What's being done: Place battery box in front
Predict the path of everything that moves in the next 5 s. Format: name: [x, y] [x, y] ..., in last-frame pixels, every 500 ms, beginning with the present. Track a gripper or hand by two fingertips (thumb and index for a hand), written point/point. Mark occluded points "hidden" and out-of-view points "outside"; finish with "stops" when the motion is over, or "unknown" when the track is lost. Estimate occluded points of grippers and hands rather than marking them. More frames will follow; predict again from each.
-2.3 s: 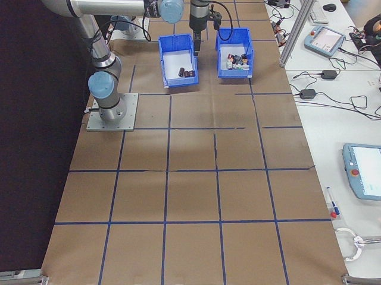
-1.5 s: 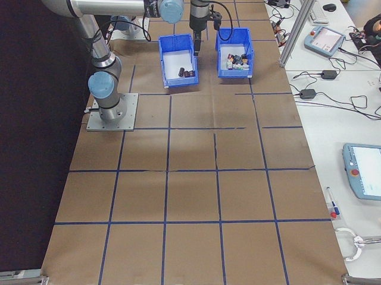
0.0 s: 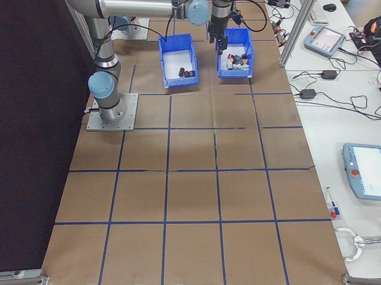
blue bin with dark batteries: [179, 61] [179, 61] [179, 61] [179, 61] [179, 61] [179, 61] [179, 61] [180, 61] [181, 59] [184, 54] [192, 47]
blue bin with colourful buttons: [235, 53] [235, 53] [235, 53] [235, 53] [235, 53] [235, 53] [236, 52] [237, 51] [242, 55] [253, 65] [251, 75]
robot's left gripper: [181, 1]/[187, 8] [165, 21]/[177, 24] [153, 33]/[167, 35] [154, 40]/[169, 41] [155, 47]/[169, 48] [156, 52]/[170, 52] [158, 57]/[170, 56] [162, 60]/[167, 60] [167, 60]/[167, 60] [169, 58]/[169, 58] [176, 46]/[176, 46]
robot's right gripper: [210, 45]/[216, 56] [220, 37]/[232, 45] [220, 31]/[235, 35] [215, 30]/[229, 32] [212, 38]/[227, 39] [213, 47]/[226, 47] [218, 48]/[223, 48] [222, 44]/[222, 44] [227, 42]/[227, 42] [238, 52]/[238, 52] [235, 67]/[235, 67]

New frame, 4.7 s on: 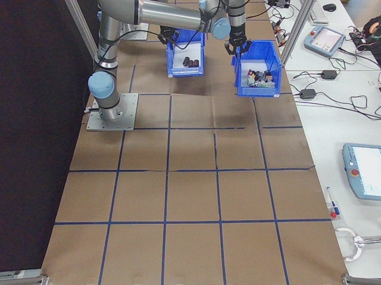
blue bin with dark batteries: [186, 52] [197, 42] [208, 33] [219, 23] [227, 32] [233, 41] [237, 49] [238, 54] stops
blue bin with colourful buttons: [258, 69] [246, 80] [234, 90] [223, 101] [222, 102] [220, 103] [219, 102] [214, 100] [207, 97] [200, 93] [194, 83]
robot's left gripper: [171, 54]/[171, 54] [181, 39]/[181, 39] [192, 27]/[192, 27] [205, 25]/[205, 25] [215, 33]/[215, 33] [221, 43]/[222, 43] [223, 53]/[223, 53] [219, 54]/[226, 53] [216, 51]/[230, 49] [214, 39]/[229, 39] [211, 12]/[223, 17]
robot's right gripper: [239, 58]/[239, 58] [229, 72]/[229, 72] [213, 85]/[213, 85] [203, 93]/[203, 93] [201, 94]/[201, 94] [200, 94]/[200, 94] [199, 94]/[199, 94] [194, 93]/[194, 93] [186, 91]/[186, 91] [181, 85]/[181, 85] [177, 74]/[177, 74]

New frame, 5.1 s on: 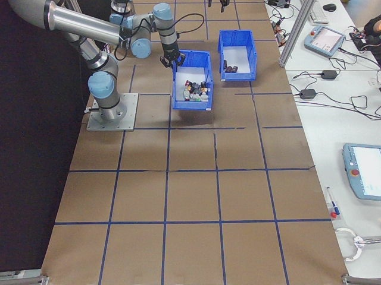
blue bin with colourful buttons: [193, 80] [187, 71] [188, 64] [188, 60] [187, 60] [187, 61] stops
person's hand: outside [370, 26]/[367, 25] [365, 28]/[362, 29] [363, 29]/[359, 31] stops
robot's left gripper: [211, 5]/[222, 11] outside outside stops
robot's right gripper: [175, 72]/[175, 72] [171, 63]/[171, 63] [172, 57]/[172, 57] [174, 52]/[174, 52] [173, 54]/[173, 54] [173, 55]/[173, 55] [166, 54]/[180, 52] [166, 52]/[181, 50] [171, 46]/[186, 45] [181, 43]/[194, 49] [192, 43]/[197, 54]

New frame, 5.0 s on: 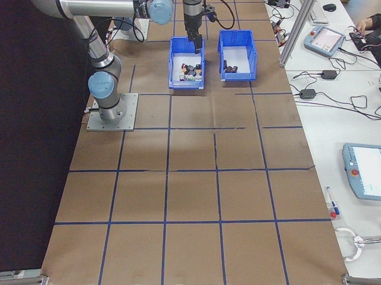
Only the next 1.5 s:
robot's right gripper: [192, 43]/[197, 54] [205, 43]/[205, 56] [211, 45]/[211, 58] [211, 46]/[211, 58]

